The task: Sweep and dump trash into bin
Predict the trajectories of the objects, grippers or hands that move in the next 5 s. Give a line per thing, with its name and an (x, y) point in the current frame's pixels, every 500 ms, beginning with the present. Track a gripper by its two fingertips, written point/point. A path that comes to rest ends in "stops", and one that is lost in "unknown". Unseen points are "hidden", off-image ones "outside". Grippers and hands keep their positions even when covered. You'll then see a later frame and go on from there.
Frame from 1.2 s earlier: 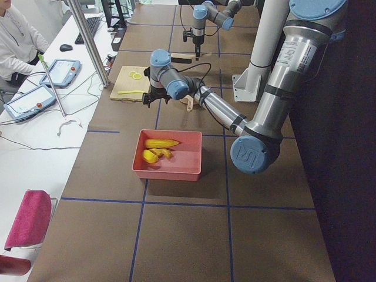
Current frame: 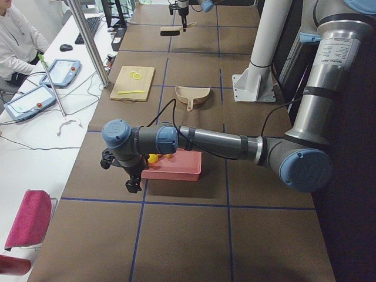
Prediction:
hand brush with black bristles: (175, 29) (179, 26) (183, 24) (186, 24) (189, 24) (191, 26) (192, 28) stops
robot's left gripper: (139, 189)/(147, 169) (152, 201)/(158, 179) (161, 201)/(167, 180) (162, 201)/(167, 180) (161, 200)/(167, 178) (161, 200)/(167, 178) (161, 200)/(167, 178) (161, 200)/(167, 179) (161, 200)/(167, 179) (164, 204)/(169, 182) (165, 205)/(170, 183)
robot's right gripper: (184, 32)/(184, 30) (188, 25)/(187, 23) (192, 25)/(191, 24) (197, 25)/(196, 24) (197, 26)/(197, 25) (198, 29)/(199, 27) (199, 31)/(199, 29) (199, 31)/(199, 28) (197, 26)/(197, 22) (197, 10)/(196, 6) outside

